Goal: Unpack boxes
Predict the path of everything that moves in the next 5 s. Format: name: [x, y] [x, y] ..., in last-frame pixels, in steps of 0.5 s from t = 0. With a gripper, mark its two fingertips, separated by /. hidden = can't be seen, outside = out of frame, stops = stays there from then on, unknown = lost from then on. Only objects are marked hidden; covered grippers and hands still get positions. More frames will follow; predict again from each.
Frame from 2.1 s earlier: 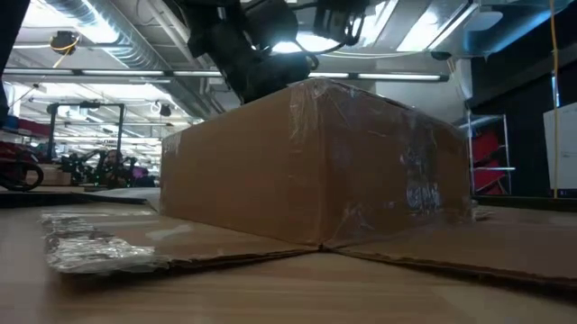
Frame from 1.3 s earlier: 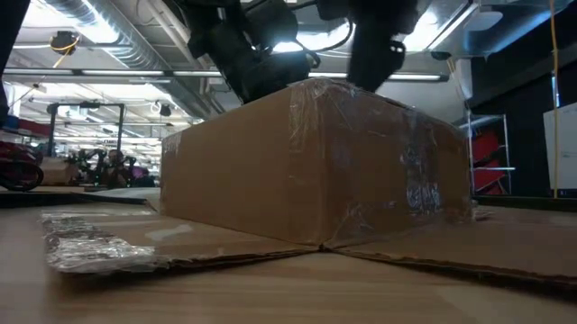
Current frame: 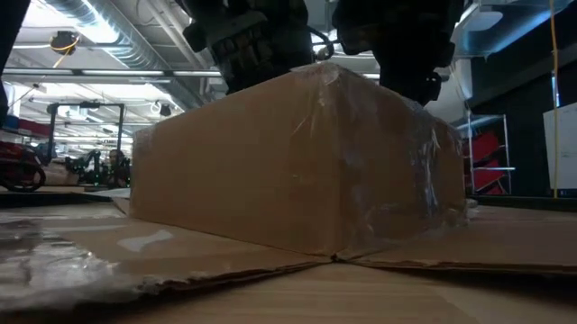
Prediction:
brown cardboard box: [302, 176] [294, 176] [286, 176] [280, 176] [275, 176] [273, 175] [275, 175] [279, 171] [288, 162] stops
left gripper: [269, 148]/[287, 146] [267, 146]/[285, 145] [265, 144]/[284, 144] [263, 141]/[281, 141] [261, 139]/[279, 139] [258, 136]/[276, 136] [254, 135]/[272, 135] [260, 131]/[278, 131] outside outside outside
right gripper: [395, 148]/[408, 148] [393, 144]/[407, 144] [392, 139]/[406, 139] [389, 137]/[404, 137] [387, 134]/[402, 134] [386, 132]/[401, 132] [386, 131]/[401, 131] [390, 126]/[406, 126] outside outside outside

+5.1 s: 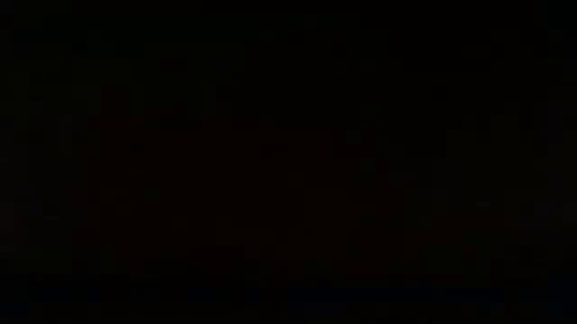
brown cardboard box: [288, 162] [288, 148] [288, 136] [288, 132] [288, 134] [288, 153] [288, 157] [288, 157] [288, 157] [288, 149] [288, 141]

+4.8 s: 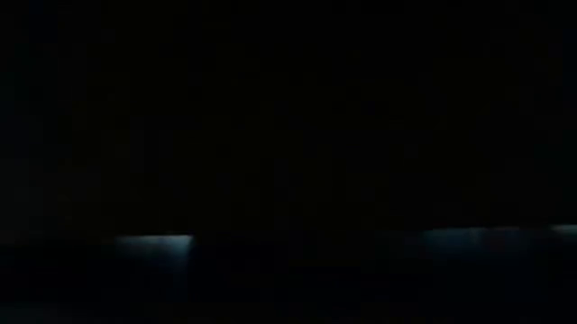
brown cardboard box: [288, 140] [288, 143] [288, 141] [288, 150] [288, 154] [288, 143] [288, 121] [288, 120] [288, 119] [288, 102] [288, 99]

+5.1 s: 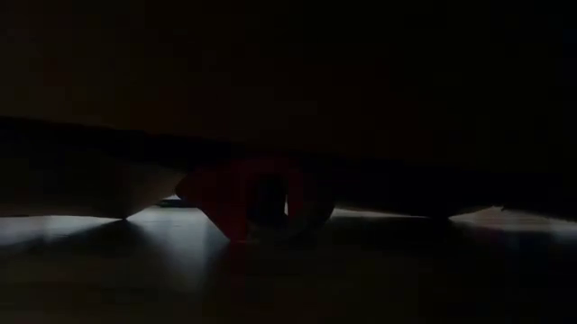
brown cardboard box: [288, 99] [288, 99] [291, 96] [293, 111] [293, 119] [307, 124] [325, 140] [335, 155] [340, 160] [353, 168] [380, 176]

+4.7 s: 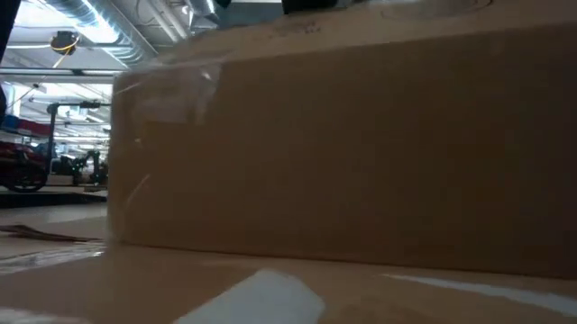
brown cardboard box: [361, 173] [392, 178] [404, 178] [417, 177] stops
left gripper: outside [343, 13]/[353, 7] [343, 13]/[354, 8] [343, 14]/[355, 8] [360, 19]/[368, 13] [367, 21]/[373, 15] [347, 25]/[356, 20] [366, 73]/[373, 67] [366, 91]/[374, 86] [365, 109]/[375, 106] [367, 110]/[377, 108]
right gripper: outside [427, 52]/[446, 72] [421, 71]/[440, 84] [414, 89]/[433, 95] [424, 55]/[437, 91] [433, 23]/[434, 84] [431, 10]/[419, 60] [416, 23]/[461, 15] [440, 19]/[477, 25] [464, 16]/[493, 36] [472, 48]/[495, 66]

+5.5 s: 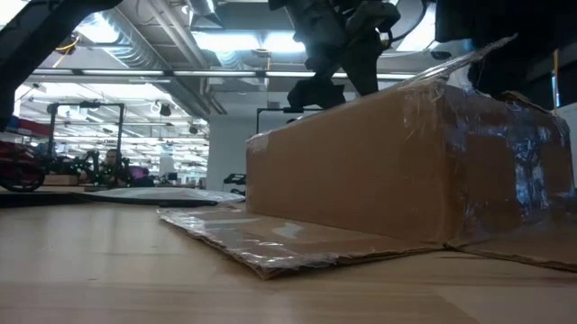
brown cardboard box: [410, 176] [375, 175] [363, 173] [360, 172] [348, 165] [339, 158] [331, 159] [324, 159] [317, 160] [313, 159] [309, 158]
left gripper: [370, 108]/[380, 105] [342, 105]/[354, 102] [334, 99]/[347, 96] [331, 92]/[345, 89] [316, 66]/[332, 63] [298, 40]/[313, 38] [277, 40]/[293, 38] [256, 40]/[273, 38] [242, 42]/[260, 39] [259, 48]/[277, 45] [275, 54]/[293, 51]
right gripper: [476, 90]/[494, 101] [470, 72]/[488, 84] [447, 46]/[465, 61] [436, 39]/[455, 55] [417, 45]/[440, 59] [412, 50]/[435, 62] [423, 74]/[444, 82] [433, 98]/[453, 101] [435, 114]/[453, 114] [404, 101]/[421, 101] [372, 87]/[389, 87]

